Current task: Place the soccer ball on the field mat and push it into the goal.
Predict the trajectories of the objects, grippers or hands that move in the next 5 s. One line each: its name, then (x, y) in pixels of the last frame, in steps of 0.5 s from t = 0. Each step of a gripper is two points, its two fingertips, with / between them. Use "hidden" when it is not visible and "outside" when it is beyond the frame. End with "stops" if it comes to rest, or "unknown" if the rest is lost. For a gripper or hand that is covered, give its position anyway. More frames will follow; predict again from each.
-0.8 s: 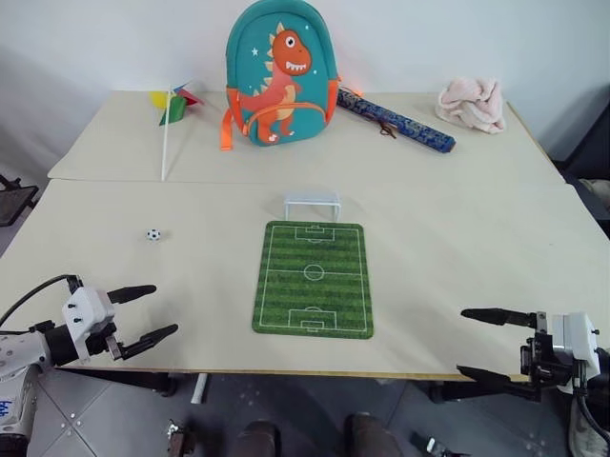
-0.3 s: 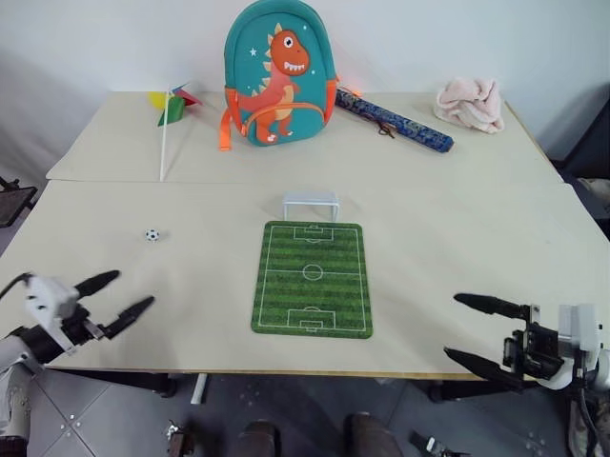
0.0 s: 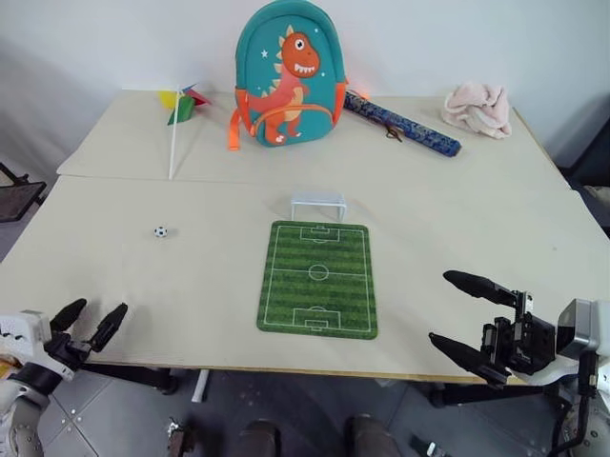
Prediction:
small soccer ball: (160, 232) (157, 233) (155, 233) (183, 220) (268, 268) (315, 309) (314, 315) (314, 316) (314, 316) (314, 316) (316, 312)
left gripper: (86, 300)/(127, 305) (123, 214)/(165, 221) (142, 228)/(172, 233) (185, 215)/(199, 224) (275, 263)/(278, 278) (321, 304)/(322, 320) (323, 303)/(323, 331) (328, 284)/(327, 323) (273, 313)/(272, 333) (313, 341)/(313, 350) (335, 327)/(335, 333)
right gripper: (442, 274)/(429, 334) (443, 294)/(435, 352) (445, 298)/(435, 356) (456, 300)/(445, 359) (469, 317)/(465, 382) (476, 330)/(477, 397) (474, 334)/(474, 400) (470, 340)/(470, 404) (464, 324)/(458, 383) (454, 318)/(449, 376) (448, 322)/(443, 379)

